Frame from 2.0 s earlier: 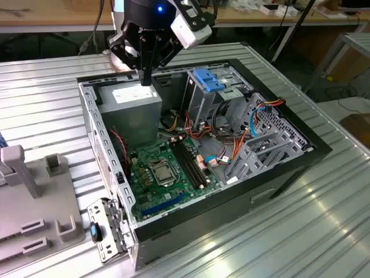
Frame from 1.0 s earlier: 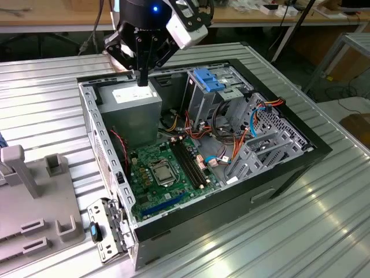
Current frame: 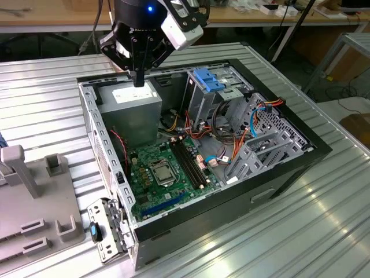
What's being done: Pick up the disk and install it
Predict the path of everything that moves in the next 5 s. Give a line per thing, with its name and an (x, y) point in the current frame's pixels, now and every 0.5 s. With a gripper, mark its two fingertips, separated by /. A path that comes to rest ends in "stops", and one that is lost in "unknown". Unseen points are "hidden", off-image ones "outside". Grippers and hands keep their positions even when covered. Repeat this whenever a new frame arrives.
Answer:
gripper: (141, 85)/(141, 85) (140, 85)/(139, 85) (138, 86)/(137, 86) (136, 86)/(135, 86) (133, 86)/(133, 87) (131, 87)/(131, 87) (129, 87)/(129, 87) (126, 88)/(126, 88) (123, 88)/(123, 88) (121, 89)/(120, 89) (118, 89)/(118, 89)

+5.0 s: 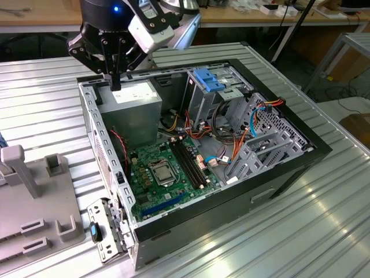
gripper: (118, 89)/(118, 89) (115, 90)/(115, 90) (113, 90)/(112, 90) (109, 91)/(109, 91) (106, 91)/(106, 91) (102, 92)/(101, 92) (99, 92)/(98, 92) (94, 93)/(94, 93) (91, 94)/(91, 94) (88, 94)/(87, 94) (83, 95)/(82, 95)

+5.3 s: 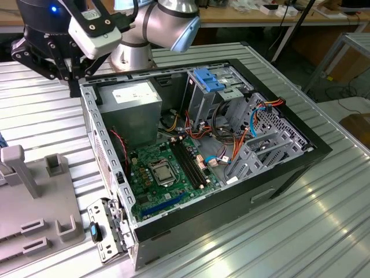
gripper: (80, 96)/(79, 96) (75, 97)/(75, 97) (71, 97)/(71, 97) (66, 98)/(66, 98) (61, 99)/(61, 99) (54, 99)/(54, 99) (48, 98)/(48, 98) (41, 98)/(40, 98) (32, 98)/(32, 98) (21, 99)/(21, 99) (2, 101)/(2, 101)

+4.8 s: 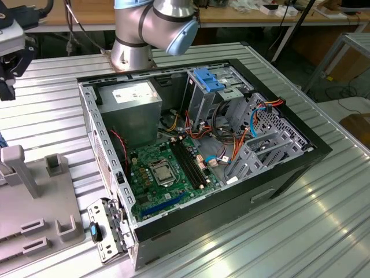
gripper: (12, 100)/(11, 100) outside outside outside outside outside outside outside outside stops

